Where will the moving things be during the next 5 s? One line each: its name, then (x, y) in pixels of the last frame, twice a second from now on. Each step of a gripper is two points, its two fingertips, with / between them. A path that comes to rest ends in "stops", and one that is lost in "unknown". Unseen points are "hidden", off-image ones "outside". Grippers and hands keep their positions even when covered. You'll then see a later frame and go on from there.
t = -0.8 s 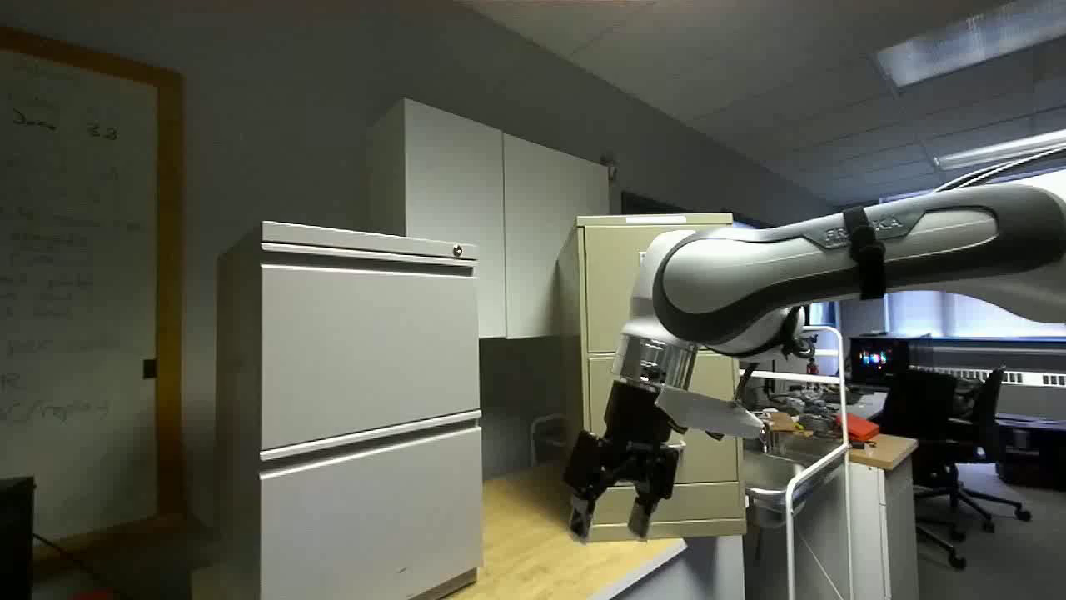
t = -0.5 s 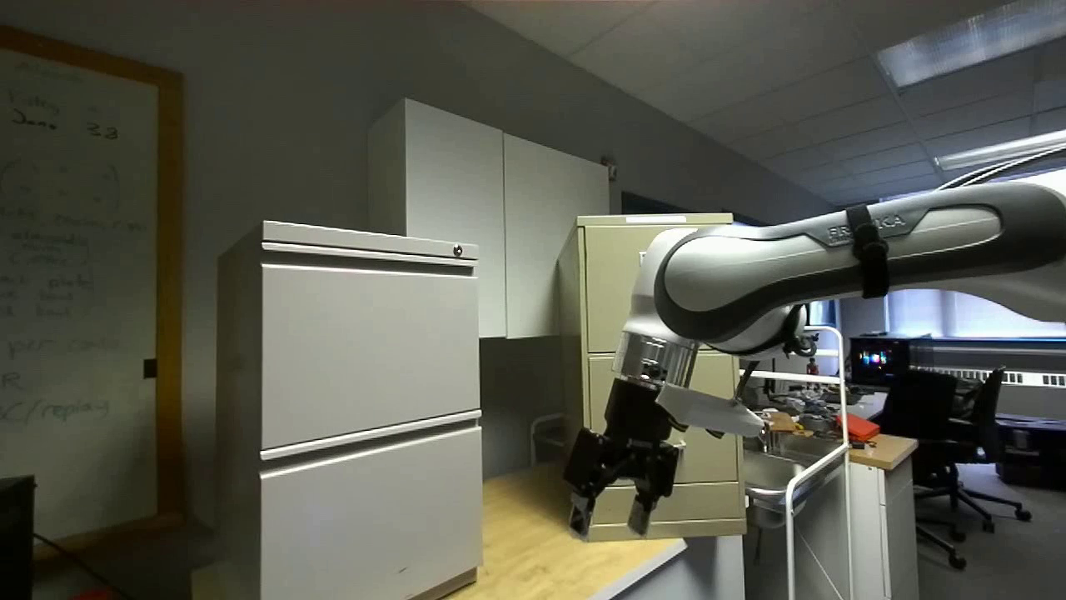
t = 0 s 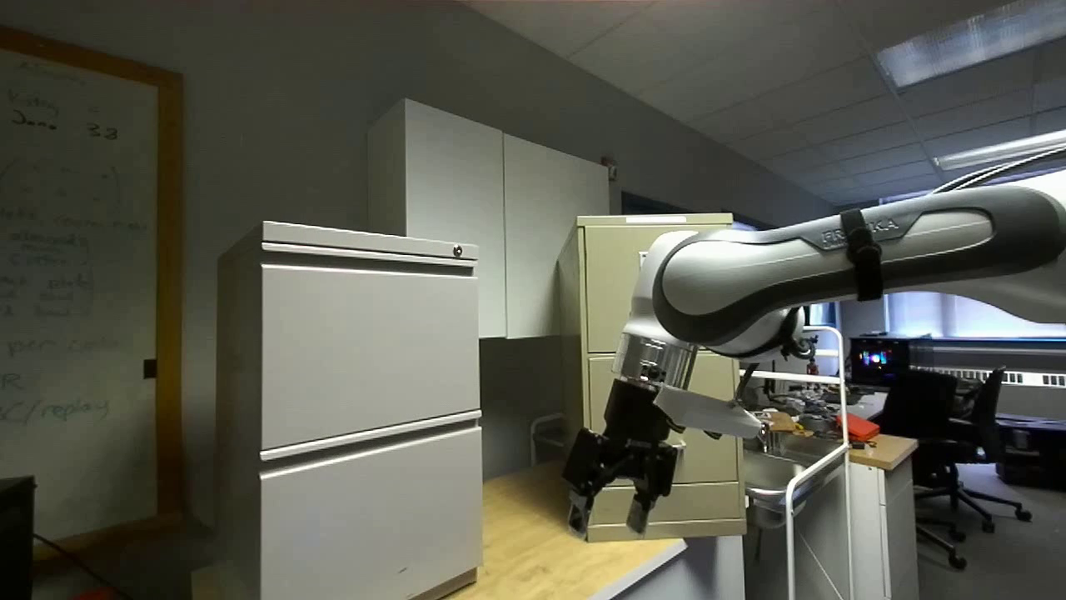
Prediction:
gripper: (633, 527)/(581, 526) (611, 473)/(564, 456) (624, 439)/(588, 412) (650, 444)/(620, 415) (681, 463)/(654, 432) (682, 475)/(659, 443) (677, 480)/(653, 454) (662, 461)/(652, 453) (661, 461)/(652, 453) (664, 463)/(654, 456) (677, 477)/(666, 468)

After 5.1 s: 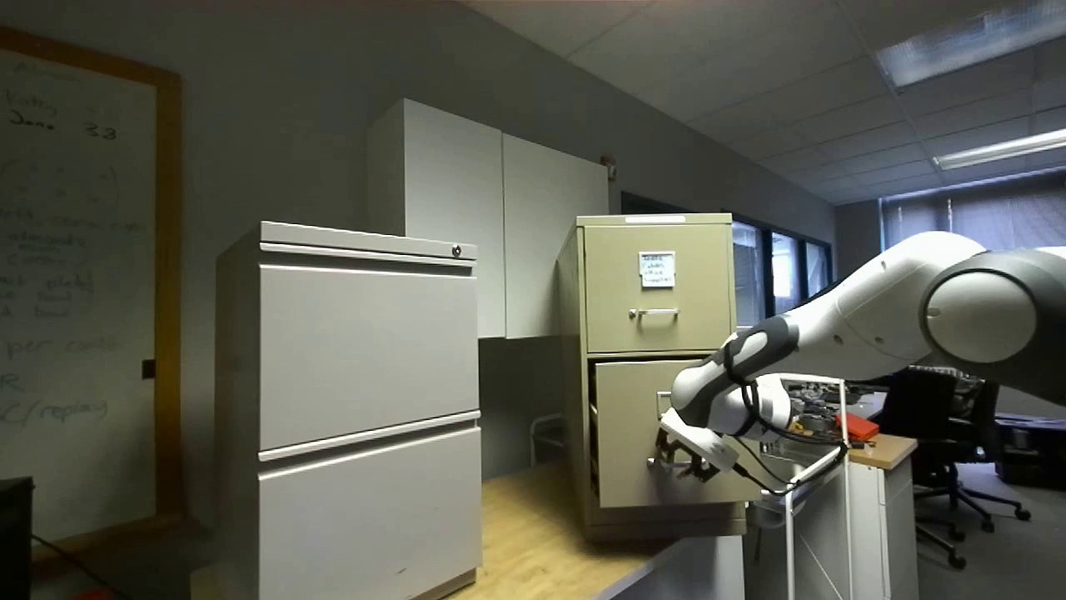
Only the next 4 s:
beige filing cabinet drawer: (675, 432) (688, 444) (701, 457) (707, 463) (709, 465) (711, 466) (713, 468) (716, 471) (722, 476)
gripper: (679, 479)/(668, 471) (699, 501)/(686, 491) (720, 524)/(705, 514) (726, 531)/(710, 520) (730, 536)/(714, 524) (730, 536)/(714, 525) (759, 545)/(715, 525) (781, 541)/(721, 525) (769, 504)/(707, 494)

